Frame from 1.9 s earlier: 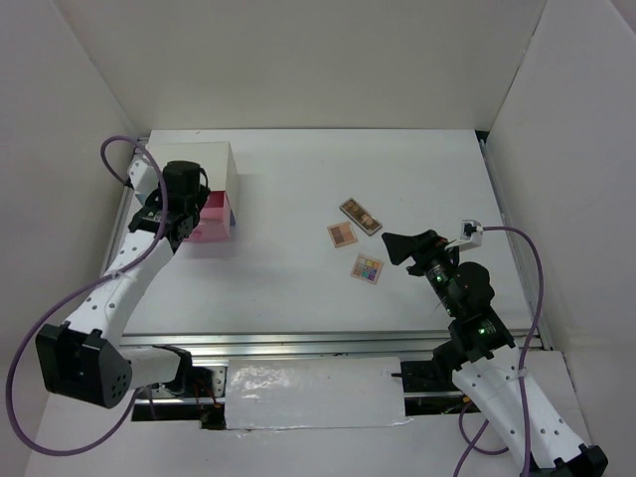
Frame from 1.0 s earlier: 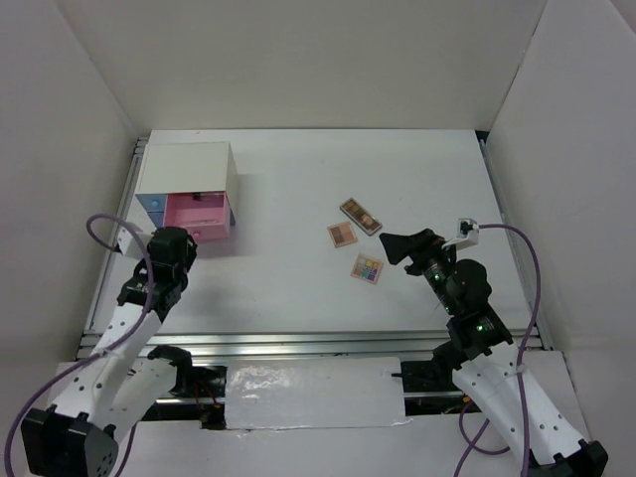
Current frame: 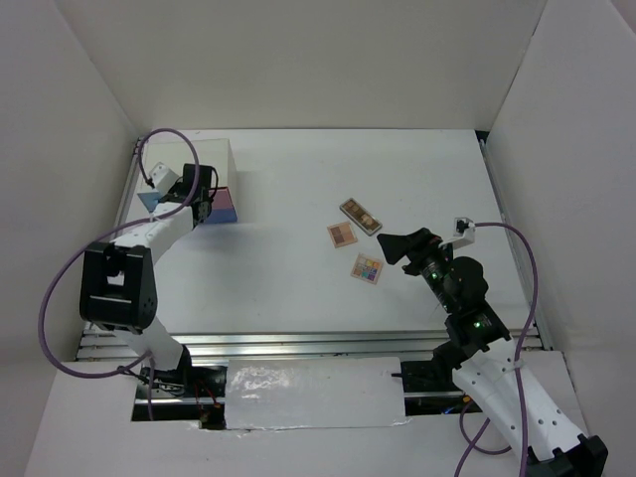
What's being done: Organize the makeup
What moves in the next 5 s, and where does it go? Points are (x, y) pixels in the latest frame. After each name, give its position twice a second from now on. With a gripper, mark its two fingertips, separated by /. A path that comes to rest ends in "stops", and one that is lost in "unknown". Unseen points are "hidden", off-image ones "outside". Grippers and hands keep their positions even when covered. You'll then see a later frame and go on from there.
robot's left gripper: (194, 209)/(194, 208) (180, 207)/(182, 206) (182, 204)/(184, 202) (185, 260)/(197, 232) (197, 237)/(192, 218) (196, 236)/(193, 221) (196, 235)/(193, 219) (197, 226)/(193, 213) (196, 224)/(193, 213) (194, 218)/(192, 212) (194, 230)/(193, 224)

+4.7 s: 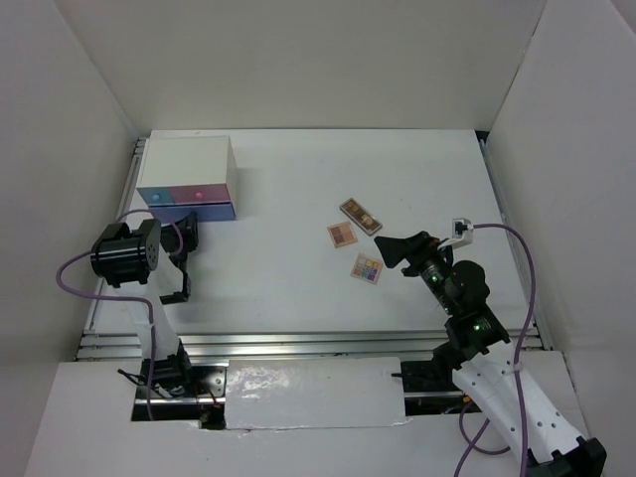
white drawer organizer: (188, 178) (186, 183) (185, 188) (185, 190) stops
pink drawer: (201, 183) (200, 188) (199, 194) (199, 197) stops
wide blue drawer: (194, 199) (193, 204) (192, 209) (191, 214) (190, 223) (189, 230) (188, 234) stops
robot's left gripper: (194, 222)/(192, 216) (194, 234)/(192, 228) (191, 227)/(190, 221) (192, 236)/(191, 229) (191, 246)/(191, 239) (189, 253)/(188, 246) (186, 257)/(186, 251) (189, 259)/(189, 253) (184, 260)/(184, 260) (196, 271)/(209, 247) (295, 236)/(329, 233)
robot's right gripper: (377, 236)/(397, 241) (376, 236)/(396, 241) (376, 236)/(396, 241) (376, 236)/(396, 241) (376, 237)/(395, 241) (375, 237)/(395, 241) (375, 237)/(395, 241) (376, 237)/(395, 241) (376, 237)/(395, 241) (376, 237)/(396, 241) (408, 229)/(426, 247)

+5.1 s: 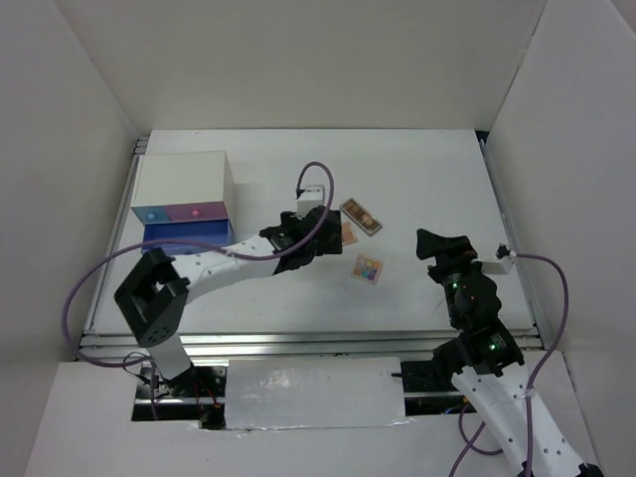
multicolor square palette: (367, 268) (367, 268) (366, 266) hidden hidden hidden hidden hidden hidden (200, 236) hidden
robot's left gripper: (302, 240)/(336, 239) (356, 255)/(387, 263) (351, 260)/(381, 270) (352, 264)/(376, 273) (323, 253)/(350, 261) (197, 222)/(227, 211) (162, 230)/(187, 211) (163, 229)/(186, 209) (162, 233)/(189, 210) (269, 204)/(303, 200) (326, 231)/(357, 232)
robot's right gripper: (420, 228)/(436, 248) (441, 233)/(452, 256) (434, 232)/(447, 254) (429, 231)/(442, 251) (427, 233)/(441, 251) (425, 232)/(438, 249) (422, 232)/(436, 249) (422, 233)/(437, 249) (423, 232)/(437, 249) (430, 233)/(442, 250) (428, 234)/(441, 251)

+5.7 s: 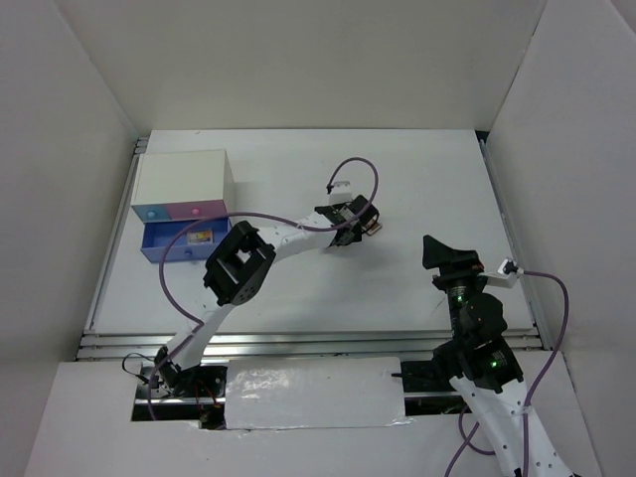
peach square palette: hidden hidden (182, 213) (187, 215) hidden (201, 236) stops
robot's left gripper: (322, 236)/(347, 233) (266, 220)/(295, 219) (170, 229)/(195, 215) (173, 221)/(197, 207) (164, 228)/(193, 208) (264, 189)/(299, 183) (341, 215)/(372, 213) (345, 220)/(371, 206) (347, 218)/(367, 209) (329, 224)/(358, 220) (324, 237)/(355, 240)

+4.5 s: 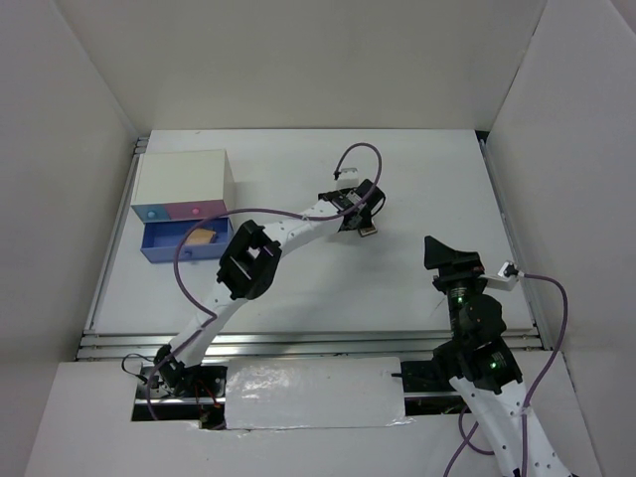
long brown palette: (362, 217) (362, 217) (362, 217) (362, 217) (362, 217) (362, 217) (362, 217) (364, 219) (343, 239) (294, 271) (273, 269)
robot's left gripper: (326, 225)/(356, 223) (328, 237)/(359, 239) (312, 225)/(345, 220) (212, 240)/(252, 232) (195, 268)/(234, 265) (196, 267)/(235, 265) (202, 268)/(240, 268) (203, 268)/(241, 268) (198, 267)/(237, 266) (230, 258)/(260, 248) (246, 263)/(270, 252)
robot's right gripper: (428, 235)/(439, 253) (428, 235)/(439, 252) (420, 234)/(434, 251) (398, 232)/(421, 250) (355, 196)/(387, 198) (355, 230)/(384, 226) (358, 230)/(385, 225) (362, 226)/(379, 223) (358, 245)/(376, 242) (301, 289)/(316, 278) (279, 288)/(292, 273)

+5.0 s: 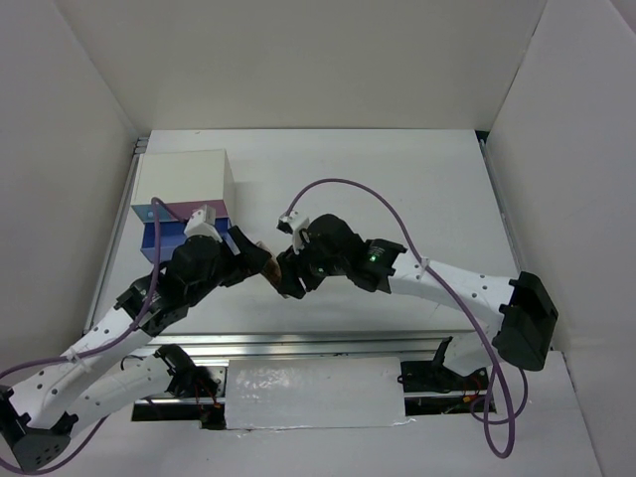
wide blue drawer: (188, 234) (188, 234) (188, 234) (188, 234) (188, 234) (188, 234) (188, 234) (189, 225) (189, 217) (190, 212) (191, 208)
long brown palette: (272, 269) (260, 263) (199, 235) (193, 234) (195, 237) (197, 238) (197, 238) (197, 230) hidden hidden hidden
robot's left gripper: (246, 263)/(270, 252) (257, 254)/(262, 252) (181, 233)/(184, 227) (177, 232)/(177, 226) (176, 255)/(178, 224) (162, 245)/(162, 245) (182, 270)/(182, 270) (183, 249)/(183, 249) (192, 231)/(193, 230) (200, 241)/(204, 221) (192, 218)/(223, 206)
robot's right gripper: (279, 288)/(292, 273) (275, 291)/(297, 268) (310, 261)/(339, 248) (317, 271)/(345, 256) (315, 274)/(343, 258) (314, 276)/(341, 260) (320, 270)/(349, 256) (320, 269)/(350, 256) (319, 272)/(349, 259) (318, 274)/(348, 261) (349, 242)/(381, 238)

